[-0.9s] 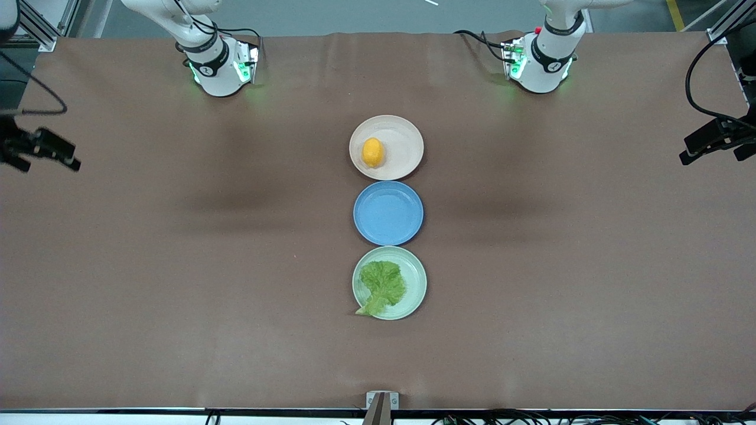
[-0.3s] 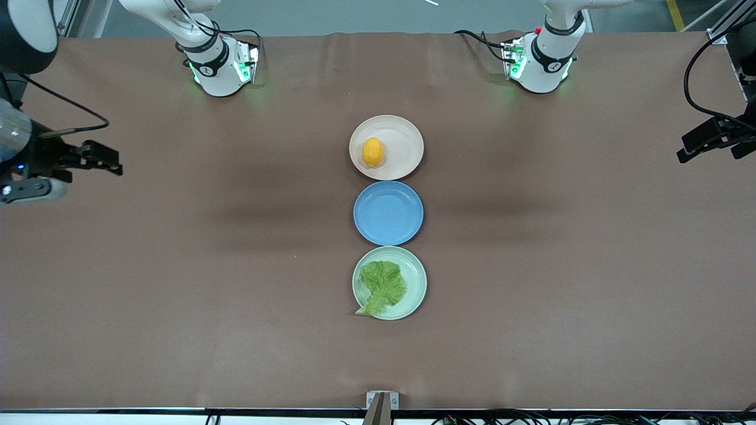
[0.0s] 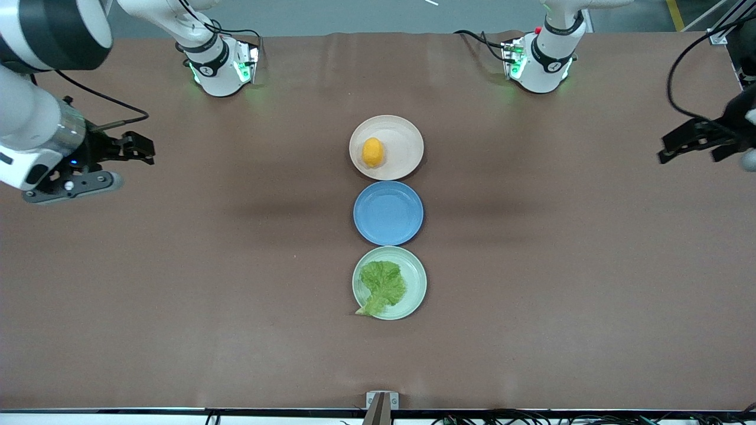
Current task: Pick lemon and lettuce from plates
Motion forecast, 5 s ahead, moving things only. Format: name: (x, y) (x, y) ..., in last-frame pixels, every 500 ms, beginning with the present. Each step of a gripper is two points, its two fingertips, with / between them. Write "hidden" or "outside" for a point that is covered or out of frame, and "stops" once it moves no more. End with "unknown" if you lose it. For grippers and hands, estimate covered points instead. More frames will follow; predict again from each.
green lettuce leaf: (382, 286) (382, 286) (382, 286) (382, 286) (382, 286) (382, 286) (382, 286) (381, 286) (378, 289) (375, 295) (432, 294)
robot's left gripper: (660, 160)/(709, 158) (521, 216)/(562, 209) (441, 271)/(473, 257) (399, 282)/(428, 270) (377, 275)/(407, 266) (374, 273)/(402, 266) (379, 274)/(399, 269) (380, 273)/(398, 269) (385, 273)/(393, 271) (386, 278)/(387, 277) (433, 275)/(434, 274)
robot's right gripper: (103, 171)/(150, 161) (92, 182)/(140, 173) (59, 186)/(108, 180) (61, 188)/(109, 182) (60, 188)/(109, 182) (72, 192)/(119, 186) (197, 192)/(235, 196) (331, 149)/(362, 158) (354, 143)/(381, 153) (364, 146)/(388, 155) (365, 156)/(384, 162)

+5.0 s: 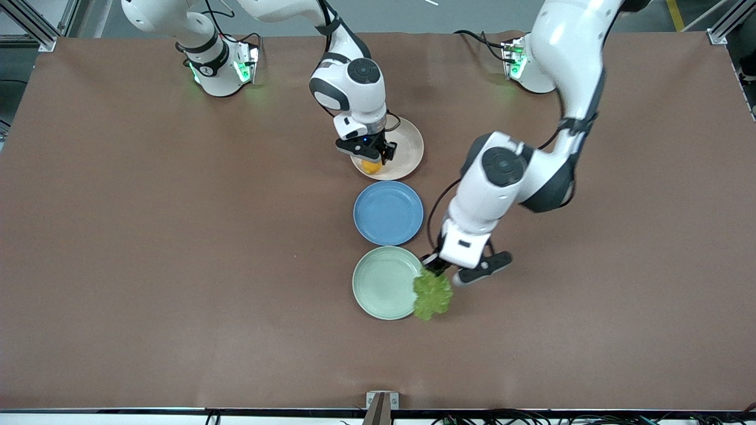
yellow lemon: (372, 159) (324, 183) (243, 219) (194, 243) stops
green lettuce leaf: (432, 294) (510, 248) (532, 229) (537, 222) (531, 227) stops
robot's left gripper: (433, 275)/(434, 274) (517, 232)/(518, 231) (557, 208)/(558, 208) (553, 213)/(556, 213) (559, 213)/(585, 212) (612, 169)/(651, 168) (649, 142)/(694, 141) (657, 170)/(706, 169) (660, 170)/(711, 169) (660, 170)/(711, 169) (653, 170)/(705, 170)
robot's right gripper: (365, 156)/(384, 162) (320, 176)/(341, 182) (210, 221)/(233, 223) (181, 241)/(203, 240) (177, 248)/(204, 247) (127, 235)/(165, 235) (82, 209)/(126, 209) (77, 203)/(121, 204) (71, 195)/(116, 196) (69, 170)/(114, 171) (63, 158)/(109, 159)

